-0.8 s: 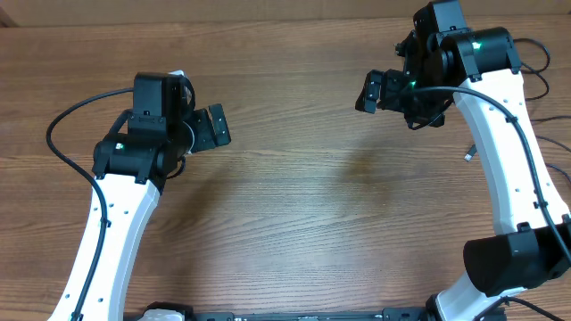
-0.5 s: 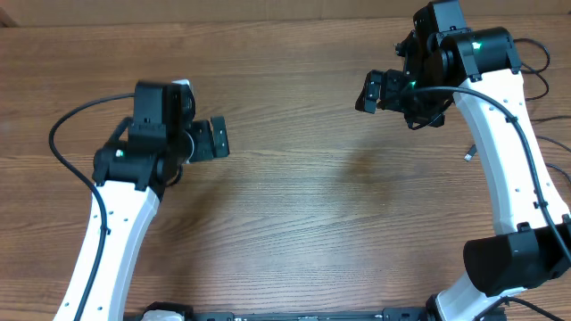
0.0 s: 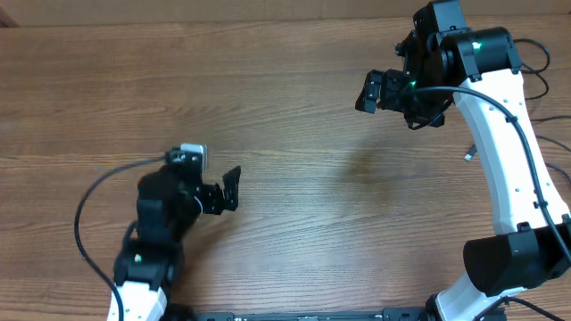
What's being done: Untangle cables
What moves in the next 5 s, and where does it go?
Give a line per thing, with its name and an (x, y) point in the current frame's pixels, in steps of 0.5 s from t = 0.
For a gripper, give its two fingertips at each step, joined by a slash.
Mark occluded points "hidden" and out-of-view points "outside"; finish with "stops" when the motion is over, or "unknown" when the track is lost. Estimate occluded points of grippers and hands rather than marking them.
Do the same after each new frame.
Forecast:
robot's left gripper: (194, 163)/(237, 169) (185, 149)/(234, 167) (175, 169)/(223, 179) (163, 187)/(211, 188) (145, 190)/(193, 186) stops
robot's right gripper: (361, 107)/(405, 117) (361, 107)/(405, 117) (361, 107)/(405, 117) (361, 107)/(405, 117) (361, 107)/(405, 117) (361, 107)/(405, 117) (361, 107)/(405, 117) (361, 106)/(405, 116) (357, 96)/(404, 102) (345, 127)/(388, 126) (365, 123)/(409, 114)

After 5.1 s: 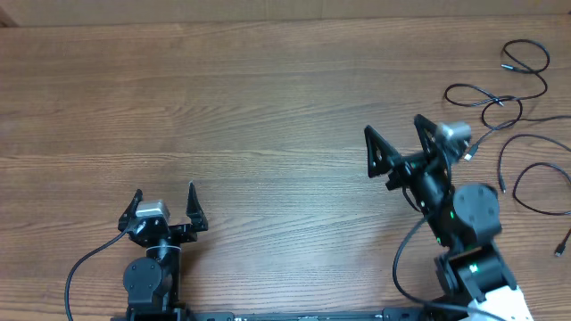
robot's right gripper: (372, 129)/(416, 119) (386, 158)/(429, 150) (387, 173)/(430, 166) (403, 180)/(446, 178) (413, 180)/(459, 176) (415, 180)/(464, 176) stops

